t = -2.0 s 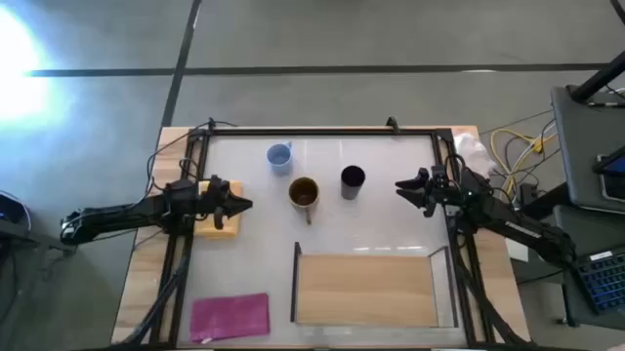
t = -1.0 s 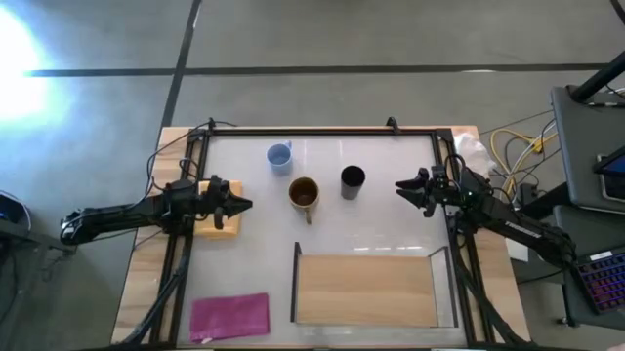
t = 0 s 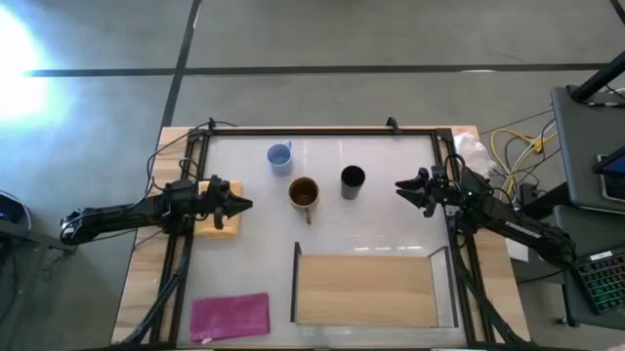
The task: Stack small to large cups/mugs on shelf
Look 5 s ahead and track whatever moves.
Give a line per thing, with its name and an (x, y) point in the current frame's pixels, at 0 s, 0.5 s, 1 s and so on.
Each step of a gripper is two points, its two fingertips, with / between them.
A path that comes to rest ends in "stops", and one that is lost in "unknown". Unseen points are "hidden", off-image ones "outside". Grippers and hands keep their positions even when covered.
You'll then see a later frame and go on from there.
robot's right gripper: (396, 190)/(395, 184) (396, 190)/(395, 184) (396, 190)/(395, 184) (396, 190)/(395, 184) (396, 190)/(395, 184) (402, 183)/(398, 182) (429, 156)/(420, 155) (408, 136)/(409, 136) (368, 159)/(376, 157) (356, 178)/(364, 173) (358, 179)/(365, 174)

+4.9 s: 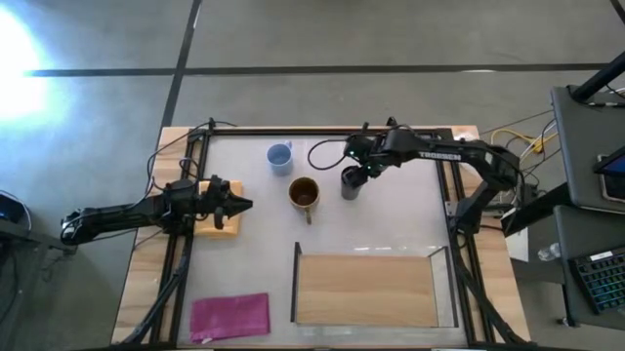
dark gray cup: (352, 182) (357, 184) (386, 210) (406, 252) (416, 277) (420, 290) stops
robot's left gripper: (253, 205)/(253, 206) (253, 205)/(253, 206) (253, 205)/(253, 206) (253, 205)/(253, 206) (253, 205)/(253, 206) (253, 205)/(253, 206) (253, 205)/(253, 206) (253, 202)/(253, 203) (235, 166)/(234, 167) (259, 173)/(260, 175) (291, 180)/(293, 182)
robot's right gripper: (357, 177)/(365, 172) (366, 176)/(366, 176) (390, 200)/(390, 200) (412, 237)/(412, 237) (424, 265)/(424, 265) (430, 277)/(430, 277) (426, 284)/(430, 279) (428, 277)/(433, 267) (419, 218)/(426, 212) (413, 185)/(421, 181) (414, 175)/(423, 171)

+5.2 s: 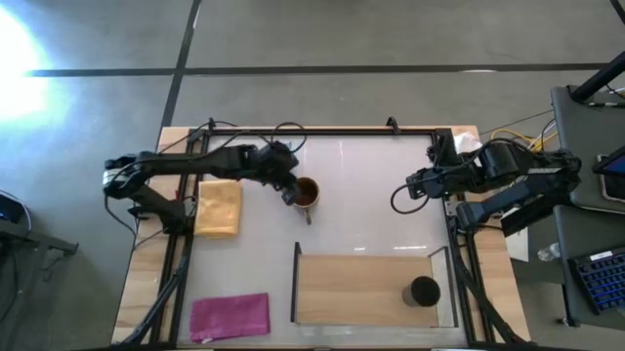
large brown mug: (304, 196) (304, 196) (304, 196) (305, 195) (313, 192) (317, 189) (320, 198) (318, 199) (322, 198) (329, 197) (339, 238)
robot's left gripper: (298, 177)/(301, 181) (297, 176)/(300, 182) (297, 178)/(300, 183) (307, 177)/(307, 178) (315, 166)/(315, 166) (317, 173)/(317, 173) (318, 181)/(318, 181) (315, 181)/(316, 185) (316, 182)/(317, 183) (327, 179)/(327, 180) (337, 216)/(337, 216)
robot's right gripper: (414, 175)/(423, 171) (414, 175)/(423, 171) (414, 176)/(423, 172) (419, 174)/(427, 170) (428, 168)/(436, 166) (427, 168)/(434, 166) (428, 168)/(435, 166) (428, 166)/(436, 163) (428, 166)/(436, 164) (428, 167)/(435, 164) (434, 174)/(441, 172)

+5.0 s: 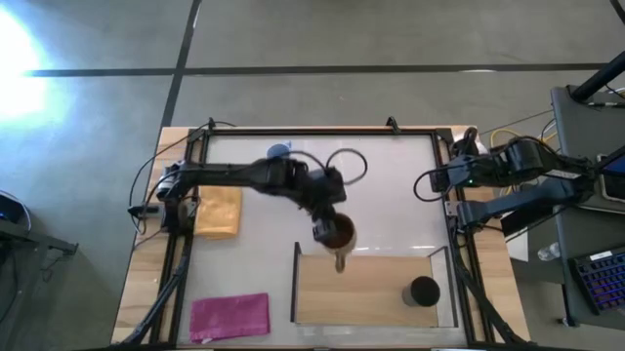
large brown mug: (339, 238) (359, 275) (358, 289) (354, 291) (353, 291) (357, 292) (359, 291) stops
robot's left gripper: (337, 216)/(337, 216) (353, 253)/(354, 253) (358, 268)/(359, 269) (355, 267)/(355, 268) (351, 270)/(351, 271) (357, 271)/(358, 275) (357, 267)/(358, 271) (354, 261)/(355, 265) (343, 257)/(343, 262) (327, 251)/(328, 256) (322, 254)/(323, 258)
robot's right gripper: (434, 174)/(441, 172) (418, 203)/(422, 200) (406, 221)/(409, 216) (389, 241)/(390, 238) (389, 240)/(390, 238) (392, 247)/(393, 244) (392, 250)/(393, 247) (390, 257)/(391, 255) (382, 261)/(383, 258) (377, 269)/(379, 262) (370, 274)/(373, 264)

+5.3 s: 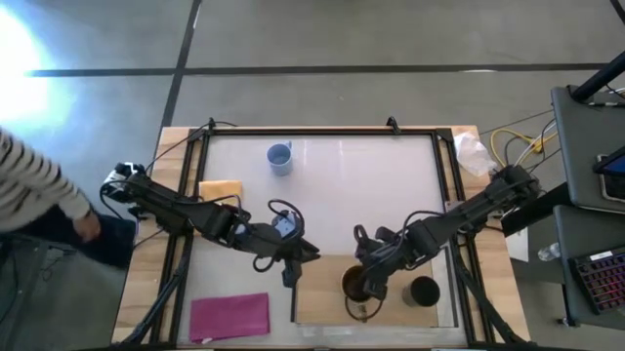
large brown mug: (358, 287) (363, 291) (367, 296) (372, 293) (372, 294) (376, 295) stops
robot's right gripper: (364, 276)/(366, 267) (365, 274)/(366, 272) (372, 281)/(373, 280) (380, 278)/(380, 277) (383, 278)/(384, 277) (384, 279)/(386, 278) (385, 280)/(386, 278) (383, 282)/(386, 278) (387, 278)/(390, 273) (387, 279)/(389, 275) (383, 278)/(385, 275)

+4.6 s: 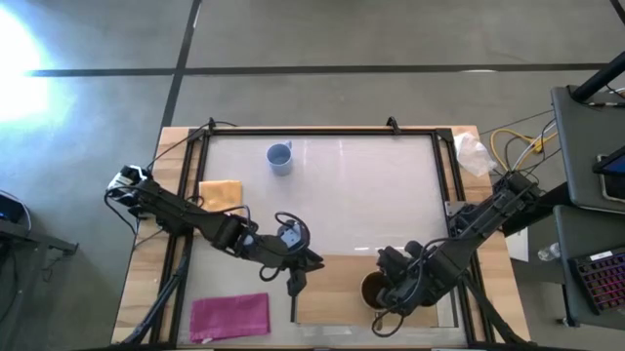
robot's left gripper: (324, 261)/(325, 264) (324, 261)/(325, 264) (324, 261)/(324, 265) (323, 261)/(324, 265) (323, 261)/(324, 265) (324, 261)/(324, 265) (324, 261)/(324, 265) (324, 261)/(324, 265) (324, 261)/(324, 264) (327, 259)/(328, 263) (326, 202)/(328, 205)
robot's right gripper: (386, 280)/(388, 276) (383, 277)/(384, 274) (379, 275)/(381, 273) (376, 276)/(377, 274) (376, 279)/(379, 274) (375, 279)/(379, 272) (374, 278)/(377, 272) (373, 277)/(375, 273) (372, 278)/(375, 270) (371, 264)/(375, 253) (384, 229)/(389, 219)

